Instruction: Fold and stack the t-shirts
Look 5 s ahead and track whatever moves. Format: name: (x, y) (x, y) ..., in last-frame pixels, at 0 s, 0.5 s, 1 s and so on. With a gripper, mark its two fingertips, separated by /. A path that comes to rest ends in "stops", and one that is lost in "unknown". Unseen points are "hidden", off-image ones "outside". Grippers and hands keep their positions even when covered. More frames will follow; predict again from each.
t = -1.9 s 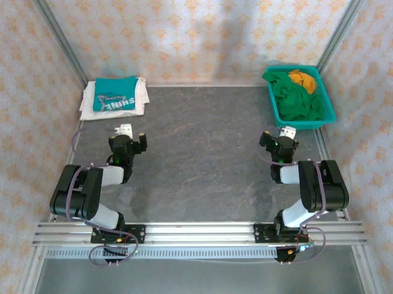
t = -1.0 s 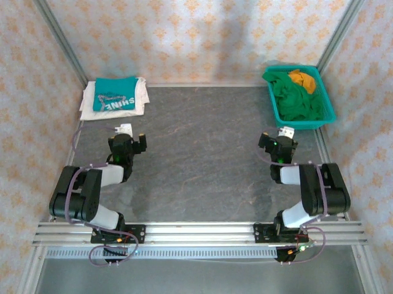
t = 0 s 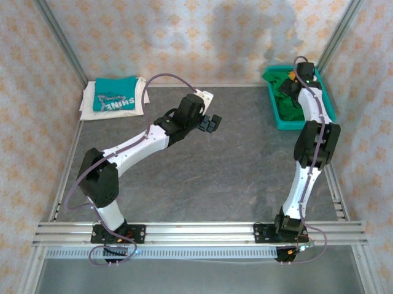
green t-shirt: (295, 99) (294, 97) (286, 80) (261, 81) (218, 127) (209, 137) (209, 137) (206, 135) (196, 131) (200, 123) (201, 129)
robot's left gripper: (196, 106)/(216, 117) (196, 107)/(217, 117) (192, 95)/(214, 105) (172, 100)/(196, 108) (145, 118)/(168, 119) (162, 162)/(180, 166) (169, 166)/(177, 168) (170, 160)/(170, 160) (144, 130)/(144, 130) (106, 106)/(106, 106) (76, 113)/(76, 113)
robot's right gripper: (285, 90)/(301, 101) (290, 93)/(290, 93) (314, 43)/(314, 43) (252, 58)/(253, 58) (245, 89)/(255, 96) (213, 138)/(224, 139) (211, 150)/(219, 150) (213, 151)/(213, 151) (230, 100)/(230, 100) (261, 73)/(261, 73) (297, 88)/(297, 88)

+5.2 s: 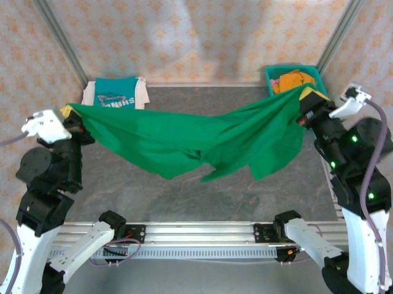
green t-shirt: (198, 136) (195, 159) (194, 160) (193, 161) (193, 161) (193, 161) (193, 161) (193, 161) (193, 160) (192, 159) (210, 159)
robot's left gripper: (71, 106)/(71, 106) (129, 107)/(129, 107) (132, 116)/(132, 116) (126, 119)/(126, 119) (126, 119)/(126, 119) (126, 119)/(126, 119) (126, 121)/(126, 121) (126, 121)/(126, 121) (127, 122)/(127, 122) (122, 115)/(122, 115) (104, 95)/(104, 95)
robot's right gripper: (305, 88)/(305, 88) (247, 105)/(256, 110) (220, 141)/(230, 143) (219, 177)/(226, 179) (219, 174)/(226, 177) (221, 175)/(222, 175) (223, 174)/(224, 174) (221, 176)/(221, 176) (219, 167)/(219, 167) (229, 126)/(229, 126) (260, 98)/(260, 98)

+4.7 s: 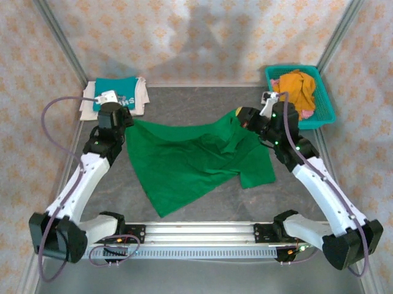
green t-shirt: (192, 158) (222, 160) (220, 171) (220, 171) (217, 168) (214, 142) (208, 144) (203, 146) (198, 148) stops
robot's left gripper: (117, 108)/(117, 108) (103, 94)/(107, 93) (161, 135)/(173, 137) (189, 147)/(200, 152) (193, 146)/(193, 146) (166, 114)/(166, 114) (123, 111)/(123, 111) (120, 104)/(120, 104) (130, 102)/(142, 98) (147, 110)/(159, 109) (153, 138)/(163, 137)
robot's right gripper: (238, 111)/(238, 111) (275, 99)/(275, 99) (262, 125)/(262, 125) (262, 124)/(262, 124) (262, 122)/(262, 122) (277, 108)/(277, 108) (308, 118)/(308, 118) (320, 92)/(320, 92) (239, 49)/(249, 51) (225, 91)/(237, 93) (223, 135)/(227, 137)

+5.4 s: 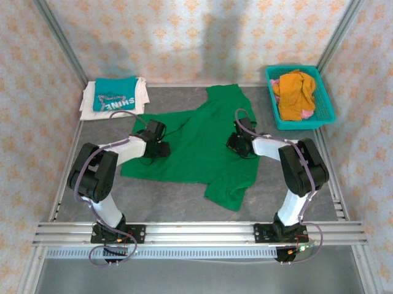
green t-shirt: (198, 149) (204, 151) (210, 154) (216, 157) (215, 156) (211, 153) (209, 151) (209, 151) (209, 146) (209, 140) (209, 138)
robot's left gripper: (156, 152)/(166, 151) (161, 156)/(173, 156) (159, 149)/(171, 151) (158, 149)/(165, 151) (157, 144)/(157, 144) (145, 107)/(145, 107) (133, 108)/(142, 108) (153, 123)/(159, 122) (160, 113)/(164, 113) (166, 102)/(171, 100) (140, 99)/(150, 96)
robot's right gripper: (230, 145)/(234, 147) (249, 150)/(253, 153) (247, 148)/(252, 152) (247, 148)/(251, 152) (248, 146)/(252, 150) (249, 146)/(253, 150) (249, 132)/(256, 137) (235, 106)/(238, 108) (238, 109)/(240, 110) (237, 95)/(240, 98) (230, 93)/(238, 98)

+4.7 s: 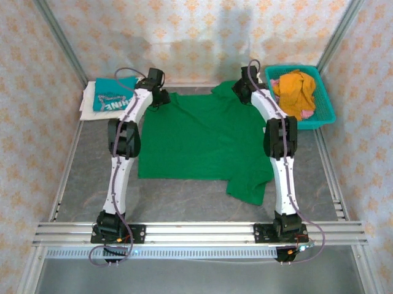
robot's left gripper: (159, 102)/(166, 100) (130, 128)/(144, 124) (132, 174)/(145, 170) (139, 174)/(145, 171) (143, 168)/(143, 168) (142, 166)/(142, 166) (140, 169)/(140, 169) (140, 169)/(140, 169) (140, 169)/(140, 169) (135, 171)/(135, 171) (134, 166)/(134, 166)
robot's right gripper: (235, 88)/(239, 93) (238, 128)/(248, 131) (247, 155)/(258, 159) (247, 159)/(258, 164) (253, 168)/(264, 174) (256, 186)/(266, 193) (258, 194)/(266, 201) (254, 197)/(260, 203) (260, 195)/(260, 195) (263, 181)/(263, 181) (267, 168)/(267, 168)

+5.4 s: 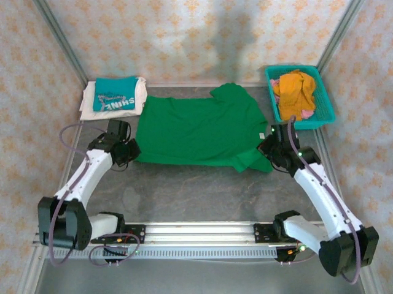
robot's left gripper: (134, 154)/(134, 154) (136, 147)/(136, 147) (137, 138)/(138, 137) (128, 133)/(136, 130) (139, 152)/(146, 150) (142, 148)/(149, 146) (142, 148)/(149, 146) (141, 149)/(149, 146) (142, 144)/(150, 142) (136, 144)/(145, 141) (140, 143)/(143, 142)
robot's right gripper: (265, 147)/(265, 147) (262, 133)/(262, 133) (259, 125)/(259, 125) (254, 113)/(259, 117) (242, 144)/(247, 149) (239, 144)/(241, 146) (238, 125)/(238, 125) (234, 107)/(241, 110) (239, 136)/(245, 140) (236, 132)/(242, 135) (236, 131)/(241, 134)

